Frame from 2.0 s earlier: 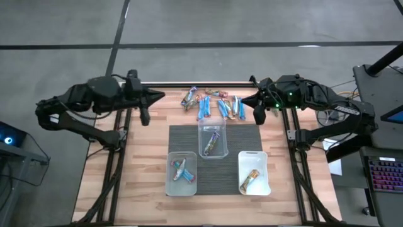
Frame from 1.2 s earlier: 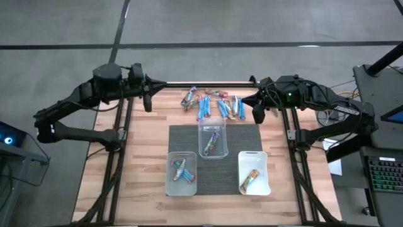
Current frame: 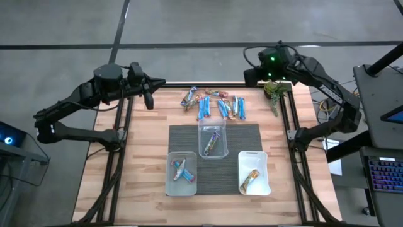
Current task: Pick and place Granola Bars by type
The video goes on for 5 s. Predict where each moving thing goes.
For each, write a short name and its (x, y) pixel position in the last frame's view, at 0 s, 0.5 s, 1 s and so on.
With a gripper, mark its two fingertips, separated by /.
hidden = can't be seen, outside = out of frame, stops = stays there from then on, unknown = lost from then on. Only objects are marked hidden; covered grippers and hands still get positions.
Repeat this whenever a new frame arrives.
robot's right gripper: (249, 73)/(249, 73) (243, 81)/(248, 79) (243, 82)/(254, 80) (239, 89)/(249, 85) (239, 101)/(247, 95) (239, 104)/(248, 100) (238, 110)/(246, 108) (238, 105)/(247, 104) (240, 107)/(248, 106) (239, 109)/(247, 108) (238, 109)/(245, 108)

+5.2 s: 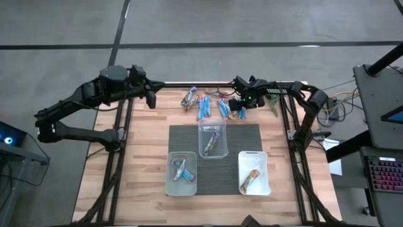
blue granola bar: (242, 108) (243, 108) (243, 108) (243, 108) (246, 102) (246, 100) (240, 105) (228, 116) (219, 128) (213, 137) (213, 139)
robot's right gripper: (238, 110)/(245, 109) (239, 110)/(244, 110) (240, 110)/(243, 110) (240, 110)/(241, 110) (243, 104)/(245, 104) (243, 97)/(244, 97) (238, 106)/(239, 106) (223, 116)/(224, 116) (216, 131)/(217, 130) (208, 137)/(209, 137) (210, 139)/(211, 138)

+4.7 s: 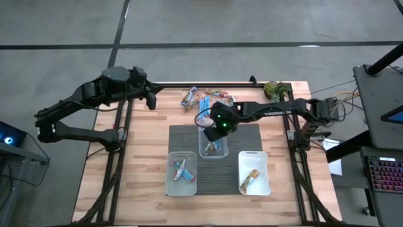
robot's left gripper: (164, 86)/(164, 86) (165, 87)/(165, 87) (166, 90)/(166, 90) (166, 90)/(166, 90) (166, 90)/(166, 90) (166, 88)/(166, 88) (168, 85)/(169, 86) (173, 80)/(177, 85) (180, 71)/(185, 76) (186, 74)/(191, 78) (186, 83)/(191, 87)
robot's right gripper: (210, 139)/(210, 139) (210, 139)/(211, 138) (210, 139)/(213, 138) (209, 139)/(214, 137) (214, 132)/(215, 132) (224, 120)/(224, 120) (240, 109)/(240, 109) (241, 110)/(241, 110) (242, 110)/(242, 110) stops

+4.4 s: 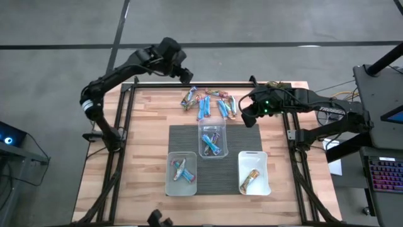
robot's left gripper: (185, 72)/(190, 76) (186, 81)/(191, 85) (185, 87)/(190, 91) (186, 90)/(191, 94) (188, 88)/(192, 92) (186, 90)/(191, 94) (186, 91)/(191, 95) (186, 94)/(191, 98) (186, 96)/(191, 99) (186, 98)/(188, 99) (186, 93)/(187, 94)

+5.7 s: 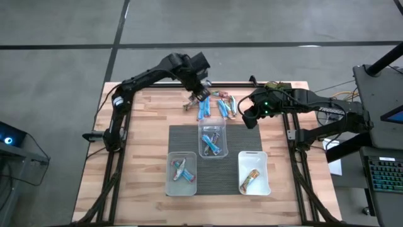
purple and silver granola bar: (200, 90) (208, 117) (212, 128) (215, 131) (216, 133) (217, 133) (217, 133) (219, 139) stops
robot's left gripper: (198, 92)/(200, 94) (206, 117)/(208, 119) (210, 129)/(212, 131) (215, 134)/(217, 136) (212, 137)/(214, 138) (214, 138)/(216, 139) (214, 138)/(216, 139) (213, 138)/(217, 140) (212, 138)/(218, 141) (216, 135)/(217, 135) (208, 115)/(208, 115)
robot's right gripper: (245, 112)/(245, 112) (245, 112)/(245, 112) (252, 114)/(252, 114) (267, 117)/(267, 117) (273, 116)/(273, 116) (273, 115)/(273, 115) (271, 117)/(271, 117) (271, 117)/(271, 117) (271, 117)/(271, 117) (268, 116)/(268, 116) (265, 115)/(265, 115)

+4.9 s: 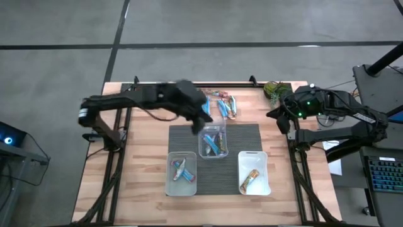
robot's left gripper: (212, 121)/(212, 121) (183, 98)/(183, 98) (180, 100)/(180, 100) (179, 99)/(179, 100) (174, 97)/(174, 97) (174, 97)/(174, 97) (174, 97)/(174, 97) (174, 98)/(174, 98) (175, 102)/(175, 102) stops
robot's right gripper: (267, 115)/(267, 115) (255, 111)/(255, 111) (248, 97)/(248, 97) (244, 82)/(247, 80) (238, 81)/(247, 78) (237, 69)/(246, 68) (235, 73)/(245, 71) (231, 80)/(240, 78) (230, 86)/(238, 85) (232, 97)/(240, 94) (230, 100)/(238, 98)

